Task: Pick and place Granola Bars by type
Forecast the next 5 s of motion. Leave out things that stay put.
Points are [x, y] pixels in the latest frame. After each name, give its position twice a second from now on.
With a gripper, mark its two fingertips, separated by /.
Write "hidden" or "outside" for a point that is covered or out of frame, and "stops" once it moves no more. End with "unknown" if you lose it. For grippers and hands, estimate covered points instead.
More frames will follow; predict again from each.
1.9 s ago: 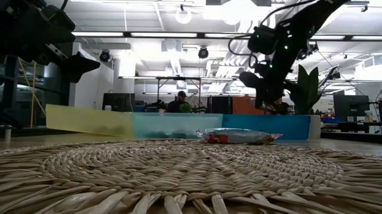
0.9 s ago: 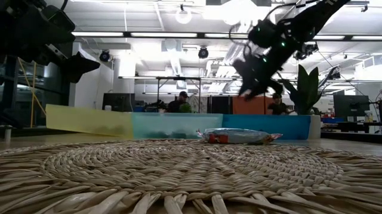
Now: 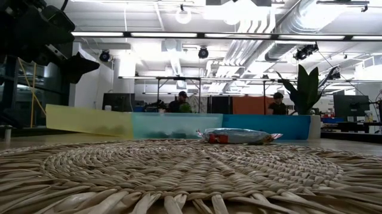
silver-wrapped granola bar: [239, 136] [239, 136] [239, 136] [239, 136] [239, 136] [239, 136] [240, 136] [240, 137] [235, 121] [210, 43] hidden
robot's right gripper: outside outside/[223, 11] [235, 75]/[227, 83] [234, 105]/[226, 108] [224, 113]/[217, 114] [226, 131]/[219, 130] [235, 151]/[228, 146] [236, 153]/[232, 150] [233, 146]/[231, 145] [198, 46]/[198, 51] outside

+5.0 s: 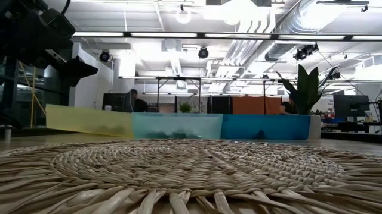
silver-wrapped granola bar: hidden hidden [217, 17] [232, 56] [247, 95] [263, 134] stops
robot's right gripper: outside outside [210, 20]/[213, 22] [230, 91]/[233, 91] [250, 114]/[253, 113] [255, 122]/[258, 122] [248, 113]/[256, 112] [234, 58]/[239, 62] outside outside outside

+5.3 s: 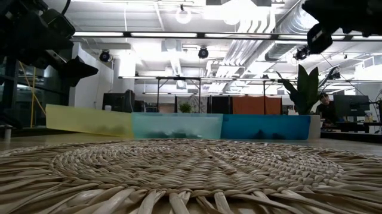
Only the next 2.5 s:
robot's right gripper: [303, 5]/[303, 5] [316, 7]/[316, 7] [316, 39]/[316, 39] [313, 61]/[313, 61] [298, 62]/[298, 62] [299, 62]/[299, 62]

